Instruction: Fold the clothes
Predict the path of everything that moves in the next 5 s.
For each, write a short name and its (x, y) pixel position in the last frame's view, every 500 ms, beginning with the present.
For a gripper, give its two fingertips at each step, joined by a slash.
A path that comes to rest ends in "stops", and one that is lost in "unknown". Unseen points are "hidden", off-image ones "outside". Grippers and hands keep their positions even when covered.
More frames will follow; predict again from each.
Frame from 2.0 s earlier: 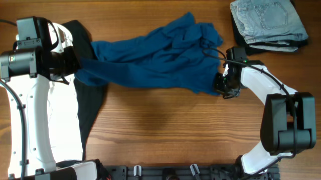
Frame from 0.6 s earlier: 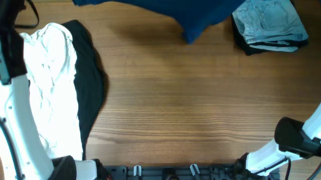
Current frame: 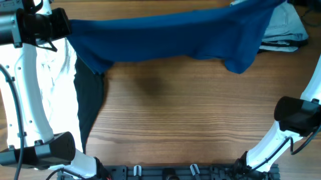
blue shirt: (173, 36) (170, 23) (170, 22) (176, 44) (172, 57) (169, 69) stops
robot's left gripper: (67, 26)/(67, 26) (67, 9)/(68, 9) outside (79, 29)/(79, 29) (92, 109)/(92, 109) (100, 115)/(100, 115) (95, 106)/(95, 106) (89, 103)/(95, 96) (79, 65)/(101, 52) (69, 53)/(85, 46) (78, 45)/(94, 45)
robot's right gripper: outside outside outside (277, 10)/(277, 10) (276, 89)/(276, 89) (261, 84)/(261, 84) (244, 57)/(244, 57) (236, 46)/(242, 48) (231, 22)/(252, 25) (227, 23)/(247, 24) (226, 24)/(246, 26)

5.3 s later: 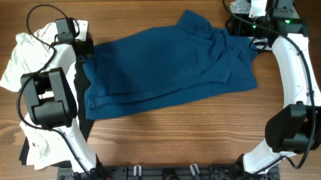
blue shirt: (168, 69) (167, 68) (168, 69) (166, 68) (161, 68) (160, 67) (160, 67) (160, 67) (160, 67) (159, 66) (158, 63)
white garment: (48, 93) (51, 92) (53, 91) (46, 98) (35, 110) (31, 109) stops
black garment: (78, 91) (80, 92) (81, 93) (73, 94) (58, 95) (55, 95) stops
robot's left gripper: (84, 44)/(87, 45) (97, 39)/(97, 39) (90, 43)/(102, 44) (76, 65)/(90, 60) (8, 74)/(24, 65) (46, 42)/(68, 38) (61, 47)/(81, 47) (76, 49)/(76, 49) (76, 38)/(76, 38) (77, 42)/(77, 42) (77, 41)/(77, 41)
robot's right gripper: (226, 24)/(246, 26) (200, 15)/(217, 13) (188, 27)/(203, 27) (188, 30)/(203, 30) (189, 36)/(204, 37) (189, 31)/(205, 32) (189, 33)/(205, 32) (190, 29)/(207, 29) (190, 5)/(207, 4) (185, 24)/(199, 22) (201, 5)/(201, 5)

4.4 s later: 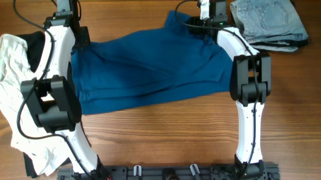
blue shirt: (160, 66) (158, 64) (169, 72) (177, 79) (177, 76) (174, 68) (173, 64) (161, 64) (140, 63) (146, 63) (158, 64)
robot's left gripper: (77, 42)/(77, 42) (77, 41)/(77, 41) (79, 60)/(79, 60) (90, 103)/(104, 98) (91, 107)/(107, 102) (83, 62)/(100, 58) (70, 42)/(92, 45) (81, 53)/(96, 57) (55, 60)/(55, 60) (128, 51)/(128, 51) (126, 55)/(148, 58)
robot's right gripper: (187, 23)/(201, 21) (195, 11)/(195, 11) (230, 34)/(230, 34) (239, 60)/(253, 63) (224, 43)/(239, 47) (220, 39)/(235, 42) (213, 39)/(229, 42) (213, 40)/(229, 43) (213, 43)/(229, 47) (213, 43)/(229, 46) (209, 45)/(226, 49)

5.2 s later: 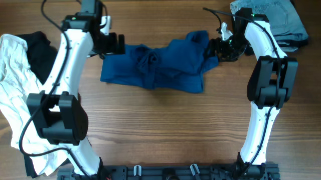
blue shirt: (163, 64) (164, 64) (169, 64) (169, 63) (171, 61) (176, 59) (180, 57) (187, 52) (193, 45) (200, 44) (242, 21)
robot's left gripper: (101, 51)/(125, 49) (85, 53)/(108, 49) (85, 54)/(108, 49) (85, 53)/(108, 48) (84, 51)/(108, 47) (89, 55)/(112, 50) (91, 56)/(113, 51) (91, 55)/(113, 50) (54, 63)/(75, 52) stops
robot's right gripper: (204, 56)/(218, 61) (198, 48)/(204, 53) (210, 59)/(210, 59) (189, 44)/(190, 44) (145, 50)/(149, 49) (182, 53)/(199, 54) (175, 70)/(192, 69) (197, 30)/(219, 27) (158, 54)/(176, 47) (176, 48)/(177, 47) outside

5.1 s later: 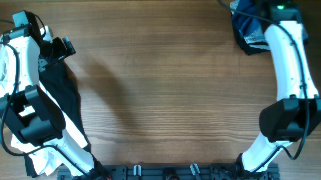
blue shirt: (256, 14) (290, 14) (286, 12) (274, 13) (262, 16) stops
robot's left gripper: (53, 63)/(74, 52) (55, 63)/(76, 51) (55, 58)/(76, 47) (55, 57)/(75, 46) (55, 57)/(75, 46) (56, 58)/(76, 47) (56, 58)/(76, 47) (46, 56)/(69, 44) (49, 61)/(79, 57) (74, 90)/(101, 90) (72, 96)/(99, 93)
robot's right gripper: outside outside outside (220, 2)/outside (255, 3)/(274, 7) (253, 11)/(272, 16) outside outside stops

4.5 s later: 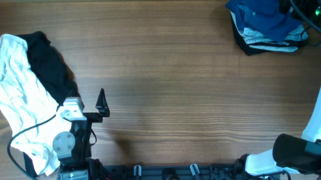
robot's left gripper: (74, 89)/(101, 89) (72, 96)/(99, 93) stops
robot's right gripper: outside outside/(309, 0) outside/(309, 0) outside/(309, 0) (244, 8)/outside (216, 88)/(241, 81) (220, 96)/(245, 89) stops

